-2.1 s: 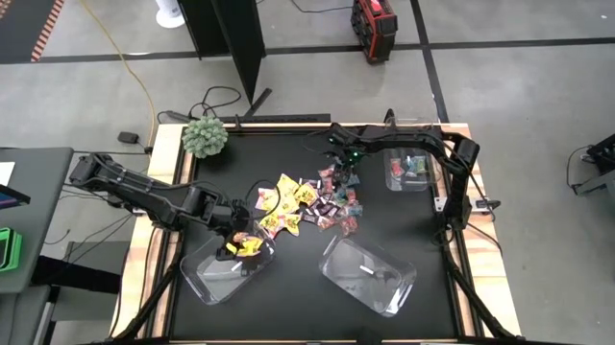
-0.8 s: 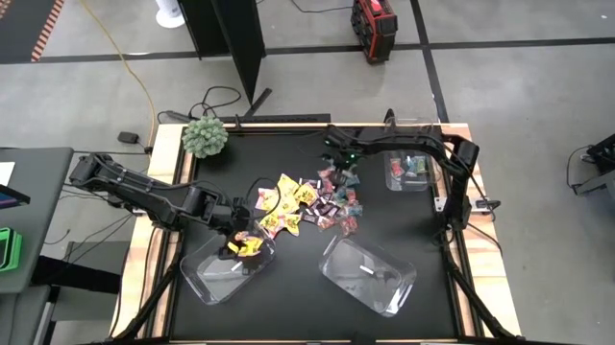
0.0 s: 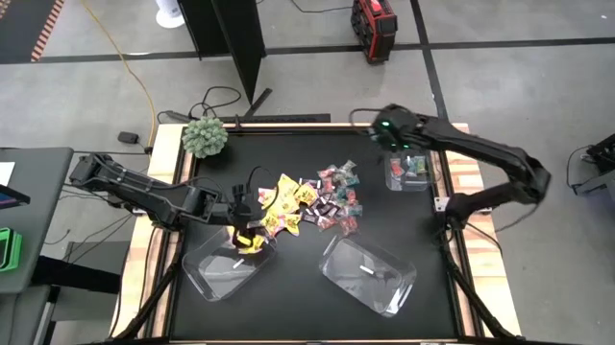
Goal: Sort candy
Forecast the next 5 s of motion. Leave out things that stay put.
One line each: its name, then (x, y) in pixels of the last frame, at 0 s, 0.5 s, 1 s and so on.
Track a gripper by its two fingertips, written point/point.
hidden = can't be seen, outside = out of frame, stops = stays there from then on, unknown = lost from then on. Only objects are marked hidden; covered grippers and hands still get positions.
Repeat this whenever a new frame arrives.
yellow candy packet: (268, 199) (268, 199) (267, 200) (267, 200) (266, 201) (263, 202) (238, 224) (241, 233) (253, 237) stops
small clear-wrapped candy: (390, 159) (399, 171) (398, 172) (397, 173) (396, 173) (396, 173) (396, 173) hidden hidden (396, 173) hidden
robot's left gripper: (264, 207)/(265, 227) (271, 183)/(275, 202) (277, 182)/(279, 198) (282, 191)/(284, 206) (283, 193)/(284, 198) (286, 191)/(286, 191) (265, 211)/(265, 211) (250, 227)/(249, 233) (252, 210)/(253, 225) (261, 192)/(264, 208) (266, 188)/(268, 203)
robot's right gripper: (377, 138)/(377, 138) (403, 151)/(408, 149) (382, 142)/(394, 134) (370, 145)/(380, 136) (370, 145)/(380, 136) (370, 145)/(380, 136) (370, 146)/(380, 137) (358, 150)/(367, 139) (354, 170)/(359, 157) (332, 181)/(334, 167) (309, 201)/(309, 188)

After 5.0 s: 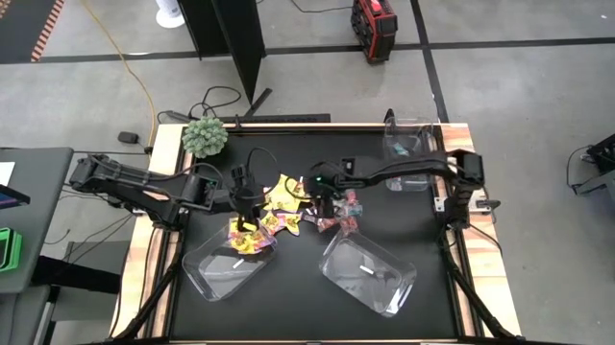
yellow candy packet: (307, 194) hidden hidden hidden (284, 220) (258, 240) (246, 263) stops
robot's left gripper: (266, 188)/(268, 203) (268, 186)/(271, 201) (262, 186)/(266, 200) (252, 184)/(257, 199) (230, 172)/(239, 185) (226, 169)/(236, 182) (230, 171)/(240, 183) (251, 183)/(259, 196) (265, 179)/(271, 193) (275, 164)/(278, 174) (288, 166)/(289, 176)
robot's right gripper: (309, 201)/(309, 188) (304, 202)/(305, 189) (304, 204)/(305, 193) (302, 198)/(303, 196) (280, 204)/(280, 204) (258, 235)/(258, 234) (262, 248)/(256, 230) (285, 217)/(281, 197) (330, 175)/(334, 160) (331, 180)/(333, 164) (333, 180)/(335, 164)

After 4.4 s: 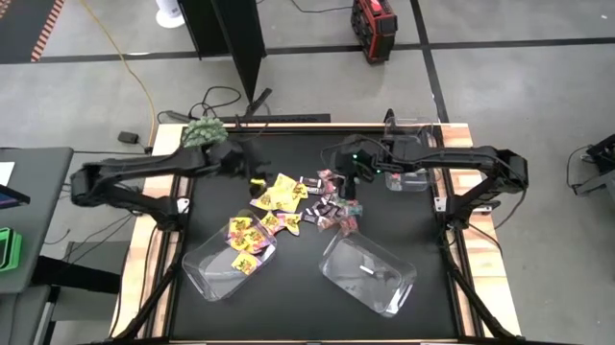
yellow candy packet: (281, 197) (281, 197) (281, 197) (281, 197) (282, 196) (285, 193) (278, 186) (252, 227) (251, 240) stops
robot's left gripper: (272, 165)/(275, 176) (285, 166)/(287, 176) (282, 175)/(283, 185) (280, 186)/(280, 197) (281, 186)/(281, 192) (282, 186)/(282, 186) (277, 176)/(277, 176) (246, 217)/(246, 217) (245, 218)/(243, 234) (252, 193)/(254, 211) (261, 185)/(263, 204)
robot's right gripper: (329, 180)/(331, 164) (333, 178)/(336, 162) (334, 191)/(334, 175) (331, 191)/(331, 174) (329, 189)/(329, 172) (328, 189)/(328, 172) (326, 188)/(326, 171) (323, 183)/(324, 165) (328, 183)/(328, 166) (346, 169)/(350, 154) (347, 172)/(349, 158)

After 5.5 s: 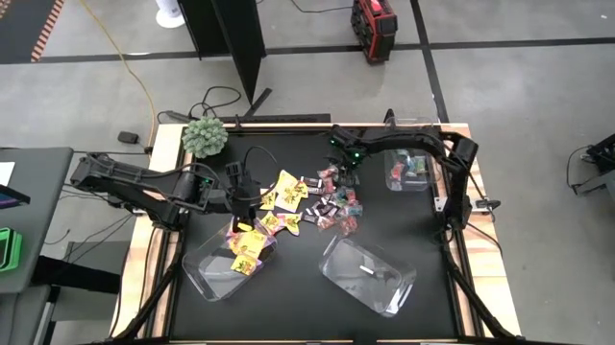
small teal wrapped candy: hidden (346, 177) (357, 162) (396, 149) (402, 158) (404, 159) hidden hidden hidden (404, 159) (404, 159)
robot's right gripper: (340, 176)/(343, 163) (342, 169)/(343, 167) (347, 146)/(347, 146) (401, 130)/(401, 130) (387, 138)/(398, 129) (343, 171)/(347, 160) (325, 177)/(327, 165) (312, 197)/(313, 185) (309, 220)/(308, 208) (306, 227)/(306, 214) (309, 226)/(311, 213)

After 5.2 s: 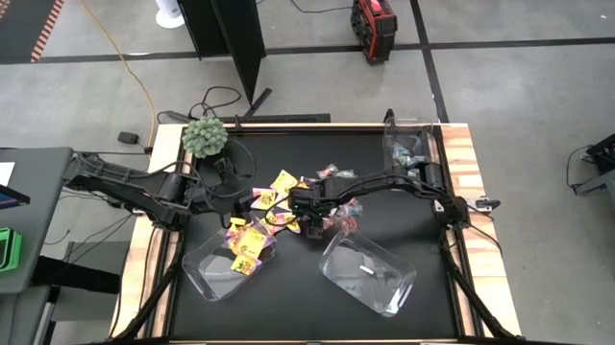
robot's right gripper: (309, 226)/(311, 214) (308, 222)/(308, 218) (305, 225)/(305, 221) (310, 225)/(310, 221) (310, 229)/(310, 211) (315, 230)/(315, 213) (313, 227)/(313, 215) (314, 224)/(314, 220) (311, 222)/(311, 221) (309, 192)/(309, 192) (312, 174)/(312, 174)

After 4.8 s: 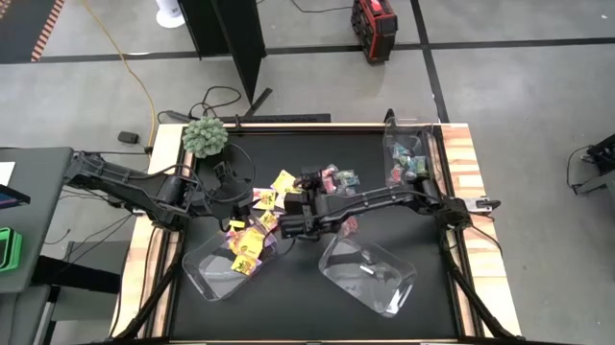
yellow candy packet: (283, 182) (283, 182) (283, 182) (283, 182) (283, 182) (283, 182) (285, 182) (286, 178) (277, 180) (259, 197) (249, 221)
robot's left gripper: (255, 182)/(260, 200) (254, 183)/(260, 200) (258, 186)/(264, 204) (260, 186)/(266, 204) (264, 183)/(270, 200) (270, 165)/(275, 177) (281, 171)/(286, 181) (282, 177)/(282, 179) (279, 161)/(279, 162) (249, 205)/(249, 205) (244, 210)/(244, 210)
robot's right gripper: (309, 171)/(309, 171) (326, 189)/(326, 189) (352, 240)/(352, 240) (367, 255)/(369, 245) (348, 228)/(351, 207) (337, 192)/(340, 170) (339, 183)/(345, 162) (340, 173)/(347, 153) (341, 170)/(348, 150) stops

